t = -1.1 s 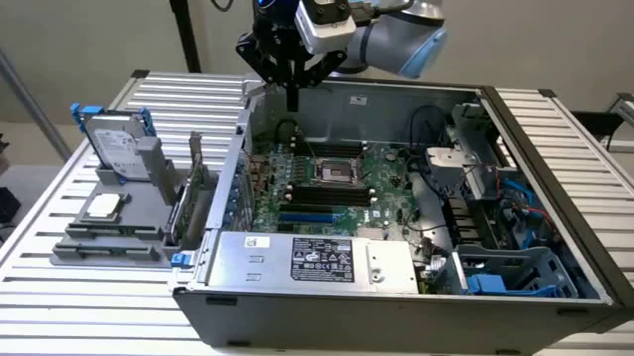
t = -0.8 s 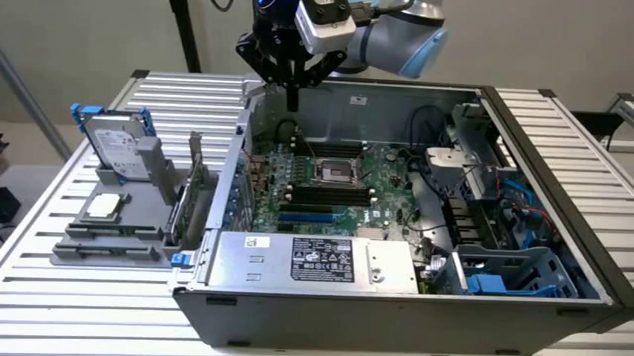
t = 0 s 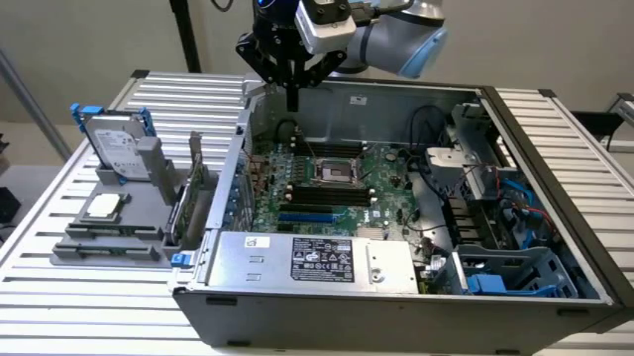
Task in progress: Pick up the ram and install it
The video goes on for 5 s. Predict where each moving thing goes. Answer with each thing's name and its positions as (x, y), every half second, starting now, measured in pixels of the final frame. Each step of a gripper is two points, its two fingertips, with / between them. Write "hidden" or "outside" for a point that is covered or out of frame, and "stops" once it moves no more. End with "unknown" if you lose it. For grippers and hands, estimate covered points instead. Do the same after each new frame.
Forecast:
gripper: (293, 107)/(293, 107) (292, 107)/(291, 107) (277, 108)/(276, 108) (259, 109)/(259, 109) (242, 110)/(241, 110) (224, 111)/(223, 111) (205, 112)/(205, 112) (187, 114)/(186, 114) (168, 115)/(168, 115) (149, 116)/(149, 116) (130, 117)/(130, 117)

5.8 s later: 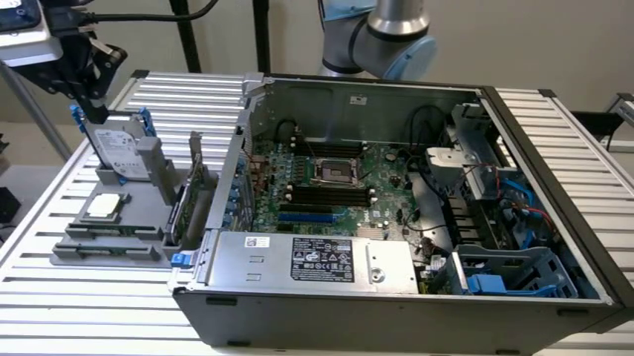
gripper: (99, 119)/(99, 119) (81, 120)/(80, 120) (74, 120)/(74, 120) (72, 122)/(71, 122) (66, 128)/(65, 128) (59, 141)/(59, 141) (57, 154)/(57, 154) (61, 158)/(61, 158) stops

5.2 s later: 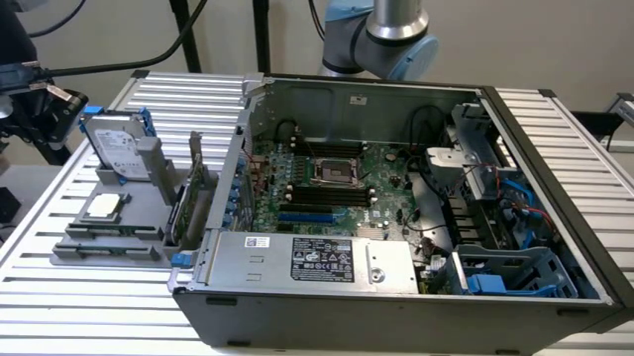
gripper: (62, 159)/(62, 159) (62, 160)/(61, 159) (62, 160)/(61, 160) (62, 162)/(62, 162) (63, 164)/(62, 164) (64, 167)/(63, 167) (65, 169)/(64, 169) (66, 171)/(65, 171) (67, 174)/(66, 174) (68, 176)/(67, 176) (69, 178)/(68, 179)

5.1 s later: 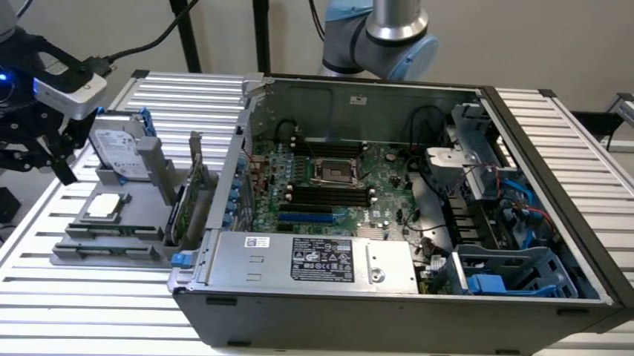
gripper: (69, 179)/(69, 179) (70, 181)/(70, 182) (72, 184)/(71, 184) (73, 186)/(72, 187) (74, 189)/(74, 189) (75, 191)/(75, 191) (77, 193)/(76, 193) (77, 195)/(77, 195) (73, 196)/(73, 196) (72, 197)/(72, 197) (75, 194)/(68, 204)

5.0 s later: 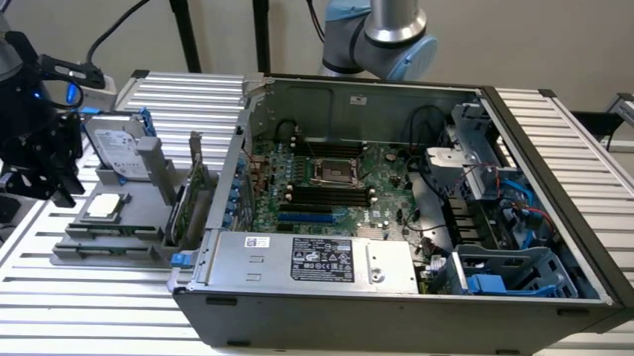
gripper: (75, 194)/(68, 204) (79, 195)/(68, 211) (81, 200)/(71, 216) (84, 204)/(74, 220) (87, 209)/(77, 225) (89, 215)/(79, 231) (91, 219)/(82, 235) (95, 224)/(86, 240) (99, 228)/(90, 244) (103, 232)/(94, 248) (106, 236)/(98, 252)

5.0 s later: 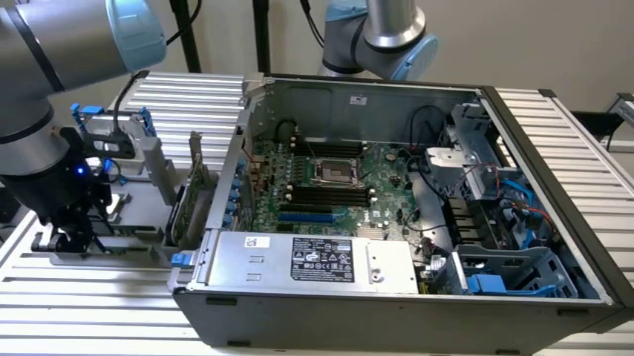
gripper: (106, 236)/(98, 252) (108, 239)/(101, 255) (111, 241)/(103, 257) (112, 242)/(105, 258) (112, 241)/(105, 257) (111, 241)/(104, 257) (111, 242)/(104, 257) (110, 245)/(106, 255) stops

